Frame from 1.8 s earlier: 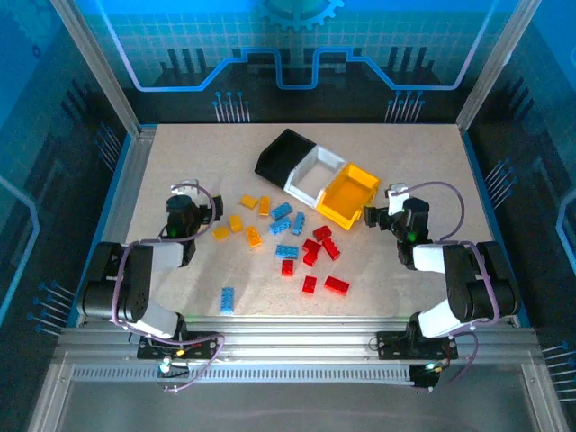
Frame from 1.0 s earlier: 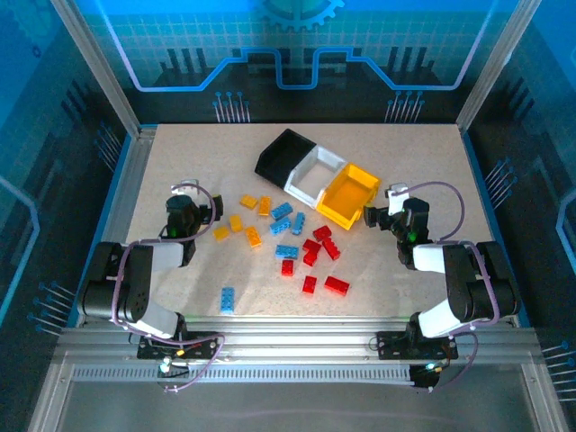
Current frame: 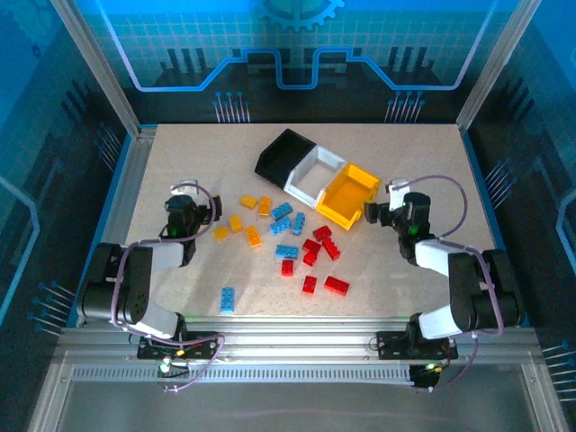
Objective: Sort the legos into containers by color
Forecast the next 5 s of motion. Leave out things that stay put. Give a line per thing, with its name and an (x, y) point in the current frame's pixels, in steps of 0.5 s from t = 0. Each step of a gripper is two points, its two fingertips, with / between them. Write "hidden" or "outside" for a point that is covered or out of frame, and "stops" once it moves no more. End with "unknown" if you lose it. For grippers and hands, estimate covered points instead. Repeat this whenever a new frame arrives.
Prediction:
long red lego brick: (337, 285) (337, 285) (337, 285) (337, 285) (337, 285) (338, 285) (342, 283) (349, 279) (356, 263) (363, 234) (351, 193)
robot's left gripper: (182, 199)/(212, 197) (175, 181)/(204, 167) (217, 222)/(245, 210) (212, 258)/(239, 246) (210, 262)/(237, 250) (209, 263)/(236, 251) (209, 263)/(235, 251) (209, 265)/(235, 252) (209, 265)/(235, 253) (212, 266)/(238, 253) (216, 269)/(241, 256)
robot's right gripper: (370, 201)/(400, 196) (384, 164)/(412, 174) (337, 238)/(365, 240) (324, 281)/(351, 267) (325, 288)/(347, 270) (326, 287)/(348, 272) (335, 286)/(353, 275) (340, 283)/(351, 277) (347, 274)/(357, 271) (357, 233)/(366, 234) (345, 190)/(353, 194)

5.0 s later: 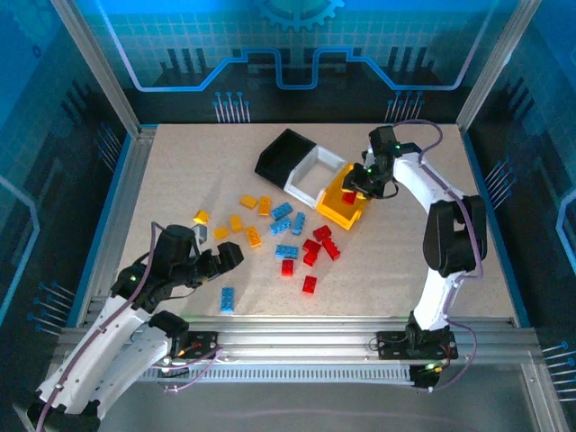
long red lego brick: (351, 193) (339, 201) hidden hidden (347, 209) (347, 209) (347, 209) (347, 209) hidden hidden (347, 209)
long blue lego brick: (228, 300) (228, 300) (228, 300) (228, 300) (231, 298) (261, 256) (290, 214) (320, 172) hidden hidden (320, 177)
robot's left gripper: (216, 269)/(241, 256) (212, 281)/(239, 266) (209, 296)/(236, 284) (218, 300)/(241, 294) (227, 298)/(236, 295) (291, 205)/(299, 201) (320, 176)/(328, 172) (311, 168)/(322, 161) (279, 171)/(301, 161) (203, 228)/(227, 213) (173, 258)/(199, 239)
robot's right gripper: (345, 190)/(353, 194) (340, 186)/(353, 193) (322, 213)/(340, 216) (322, 232)/(339, 234) (324, 230)/(342, 232) (341, 237)/(357, 242) (346, 247)/(362, 253) (346, 250)/(363, 257) (331, 245)/(349, 250) (255, 226)/(274, 223) (243, 238)/(262, 231)

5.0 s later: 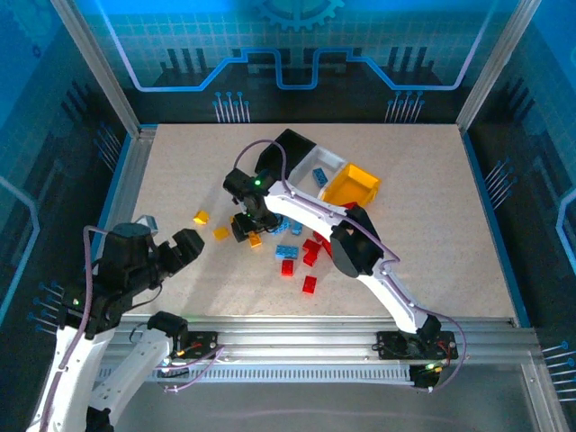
long yellow lego brick: (253, 237) (253, 237) (252, 237) (267, 184) (279, 154) (283, 162) (282, 169) stops
robot's left gripper: (173, 258)/(199, 239) (170, 266)/(197, 247) (170, 268)/(198, 248) (176, 271)/(202, 252) (182, 274)/(207, 249) (183, 275)/(207, 246) (185, 237)/(212, 214) (189, 215)/(214, 201) (186, 212)/(212, 209) (190, 215)/(211, 213) (199, 218)/(212, 216)
robot's right gripper: (244, 238)/(262, 231) (246, 248)/(262, 239) (249, 241)/(257, 237) (259, 182)/(268, 182) (268, 150)/(275, 155) (274, 149)/(284, 157) (270, 152)/(284, 159) (277, 197)/(293, 201) (282, 201)/(298, 205) (285, 200)/(300, 204) (288, 201)/(303, 205)

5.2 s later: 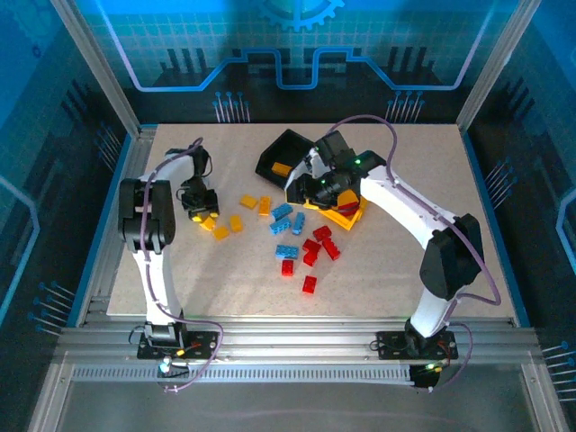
small yellow lego brick: (208, 223) (213, 228) (216, 229) (214, 227) (214, 226) (216, 213) (238, 184) (284, 157) stops
robot's left gripper: (202, 220)/(213, 218) (202, 227)/(220, 220) (209, 243)/(226, 233) (207, 234)/(224, 222) (208, 231)/(223, 220) (208, 229)/(217, 223) (241, 158)/(248, 150) (276, 154)/(286, 142) (255, 166)/(271, 153) (221, 227)/(242, 220) (229, 222)/(246, 218)
robot's right gripper: (289, 201)/(304, 205) (290, 203)/(305, 206) (290, 210)/(305, 213) (292, 215)/(307, 218) (291, 216)/(306, 219) (292, 217)/(307, 220) (306, 207)/(321, 211) (319, 215)/(334, 220) (316, 215)/(331, 220) (295, 223)/(310, 226) (296, 223)/(312, 225)

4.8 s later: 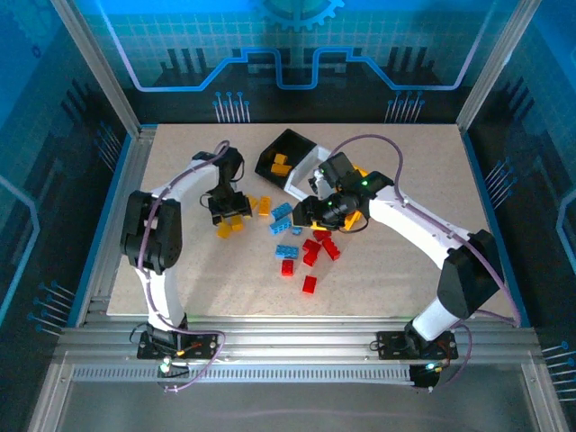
small yellow lego brick: (237, 222) (239, 221) (246, 208) (267, 187) (289, 166) (298, 158) stops
long yellow lego brick: (265, 206) (265, 206) (265, 206) (265, 206) (265, 206) (265, 206) (265, 206) (265, 206) (265, 207) (268, 196) (272, 181)
robot's left gripper: (227, 224)/(245, 219) (233, 221)/(245, 218) (242, 208)/(251, 205) (269, 154)/(276, 148) (273, 155)/(284, 143) (257, 196)/(271, 193) (256, 205)/(269, 203) (258, 204)/(271, 203) (259, 204)/(271, 203) (265, 209)/(274, 209) (255, 207)/(264, 206)
robot's right gripper: (295, 223)/(311, 226) (298, 223)/(314, 226) (301, 221)/(317, 224) (311, 221)/(326, 224) (318, 223)/(334, 227) stops

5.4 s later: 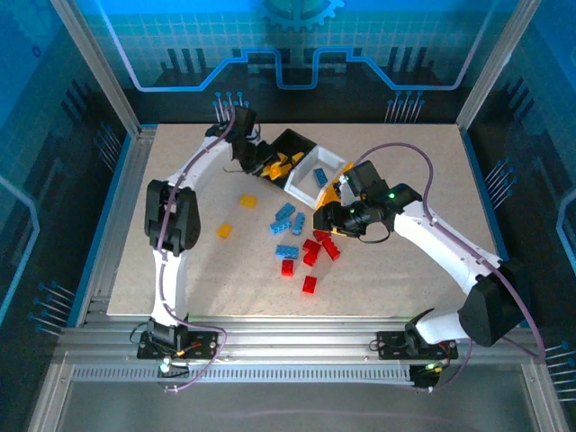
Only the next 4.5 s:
long yellow lego brick: (275, 170) (284, 163) (291, 157) stops
small yellow lego brick: (248, 202) (248, 202) (248, 202) (248, 202) (248, 202) (248, 203) (248, 206) (271, 163) (288, 158) (292, 157)
robot's left gripper: (270, 170)/(277, 165) (282, 153)/(293, 141) (251, 172)/(269, 165) (236, 195)/(258, 194) (237, 197)/(258, 200) (238, 199)/(254, 202) (242, 204)/(255, 203) (265, 156)/(275, 147) (271, 157)/(282, 143) (245, 168)/(263, 158)
robot's right gripper: (316, 226)/(331, 230) (323, 228)/(339, 232) (318, 230)/(334, 234) (302, 230)/(320, 234) (304, 233)/(323, 236) (301, 231)/(320, 234) (302, 230)/(321, 233) (318, 228)/(336, 232) (332, 231)/(350, 236) (323, 228)/(341, 233)

